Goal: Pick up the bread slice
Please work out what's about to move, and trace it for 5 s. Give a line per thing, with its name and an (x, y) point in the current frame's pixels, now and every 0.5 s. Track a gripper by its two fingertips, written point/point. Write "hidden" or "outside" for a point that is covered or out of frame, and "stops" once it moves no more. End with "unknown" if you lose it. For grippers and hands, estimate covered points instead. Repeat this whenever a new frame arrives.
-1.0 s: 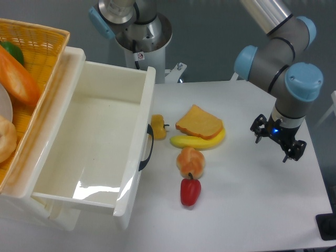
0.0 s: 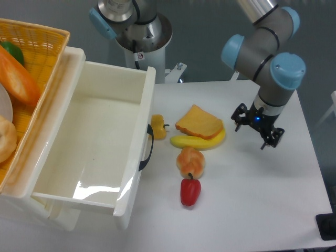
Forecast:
bread slice: (200, 122) (200, 122) (199, 122) (199, 122) (197, 121) (197, 120) stops
gripper: (262, 146)/(238, 130) (243, 144)/(221, 127) (222, 144)/(204, 128) (214, 135)/(198, 120) (213, 136)/(198, 122) (211, 138)/(197, 125) (209, 127)/(209, 127) (215, 132)/(200, 118) (216, 132)/(197, 115) (217, 139)/(198, 123) (207, 130)/(207, 130)

